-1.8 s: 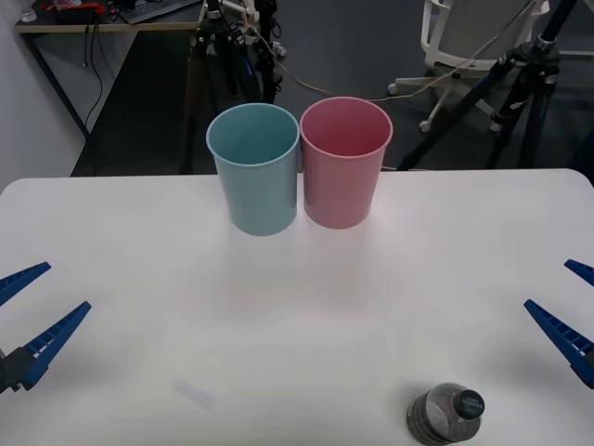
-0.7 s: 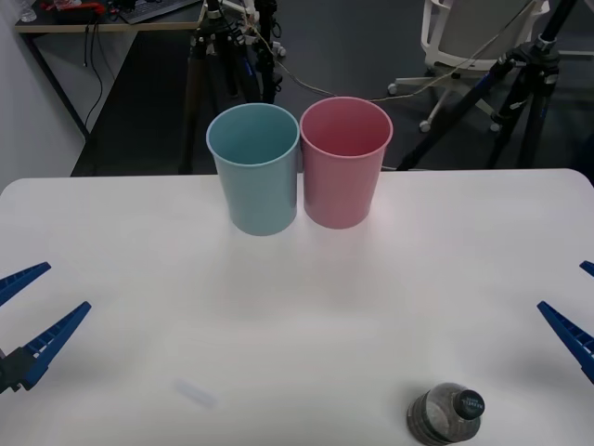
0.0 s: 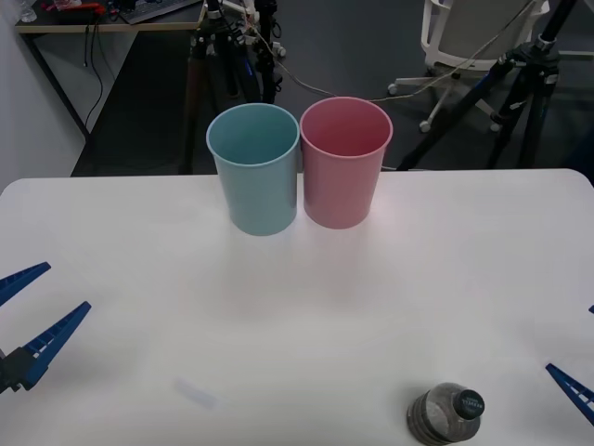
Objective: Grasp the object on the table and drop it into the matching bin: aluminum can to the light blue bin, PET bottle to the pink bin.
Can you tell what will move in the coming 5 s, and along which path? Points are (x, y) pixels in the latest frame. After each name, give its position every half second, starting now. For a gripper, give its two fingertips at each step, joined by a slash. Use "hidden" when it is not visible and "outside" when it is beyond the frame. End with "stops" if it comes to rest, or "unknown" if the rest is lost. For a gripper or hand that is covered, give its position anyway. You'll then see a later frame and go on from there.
PET bottle with black cap: (444, 414) (444, 414) (444, 414) (444, 414) (444, 414) (444, 414) (445, 414) (445, 410) (448, 402) (474, 374) (501, 345)
robot's right gripper: (555, 368)/outside (538, 424)/(566, 358) outside/(513, 388) outside/(500, 391) outside/(474, 383) outside/(450, 378) (416, 439)/(432, 368) (416, 428)/(428, 373) (423, 407)/(427, 388) (448, 394)/(454, 376) (476, 357)/(486, 343)

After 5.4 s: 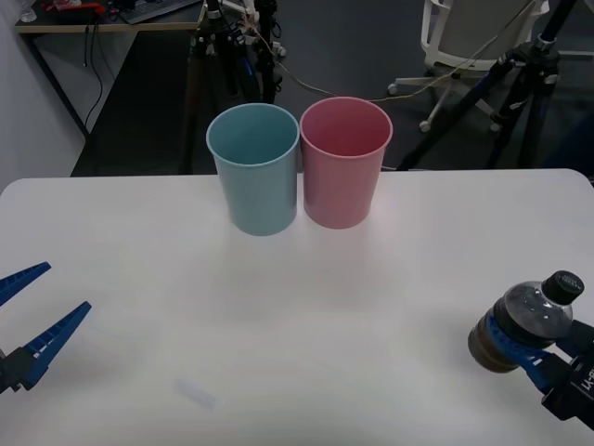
PET bottle with black cap: (522, 322) (516, 245) (510, 168) (501, 91) (444, 41) (404, 37) (367, 48) (358, 52) (348, 71) (334, 157) (338, 178)
robot's right gripper: (496, 311)/(508, 299) (498, 258)/(510, 248) (495, 173)/(507, 163) (466, 86)/(480, 78) (421, 34)/(435, 28) (383, 33)/(396, 29) (342, 51)/(356, 46) (332, 57)/(346, 52) (324, 59)/(356, 48) (312, 57)/(362, 42) (317, 51)/(368, 35)

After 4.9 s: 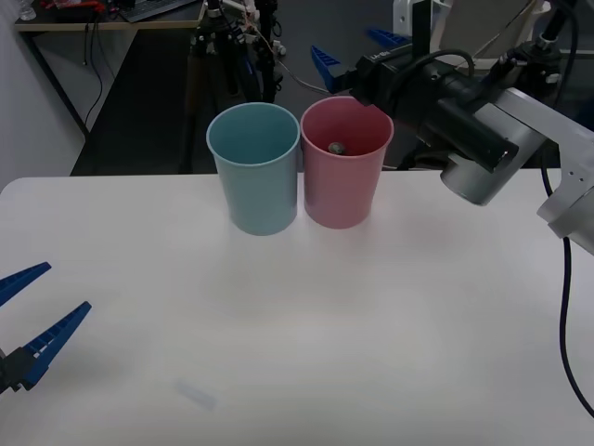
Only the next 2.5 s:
robot's right gripper: (315, 52)/(367, 36) (329, 63)/(379, 41) (369, 123)/(412, 89) (412, 197)/(448, 156) (431, 267)/(461, 220) (435, 302)/(465, 254)

